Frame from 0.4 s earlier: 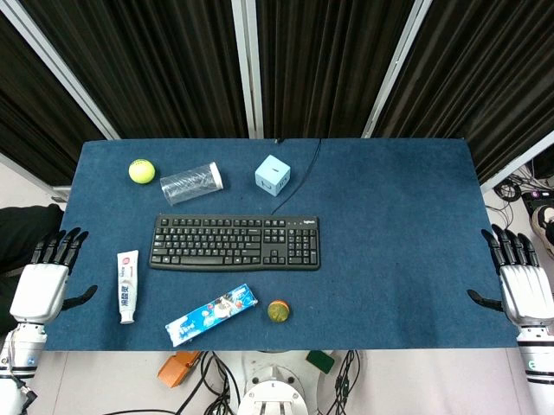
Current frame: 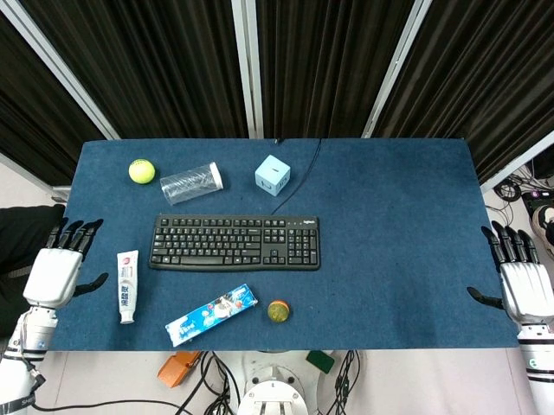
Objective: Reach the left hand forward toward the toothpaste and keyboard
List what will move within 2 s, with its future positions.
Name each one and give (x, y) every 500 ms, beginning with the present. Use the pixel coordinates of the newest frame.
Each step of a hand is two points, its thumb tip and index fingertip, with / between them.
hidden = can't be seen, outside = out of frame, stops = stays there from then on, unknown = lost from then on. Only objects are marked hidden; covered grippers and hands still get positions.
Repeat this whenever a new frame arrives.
left five-fingered robot hand: (106, 275)/(101, 220) (150, 246)/(165, 223) (175, 247)/(183, 229) (174, 249)/(183, 231) (155, 235)/(161, 209)

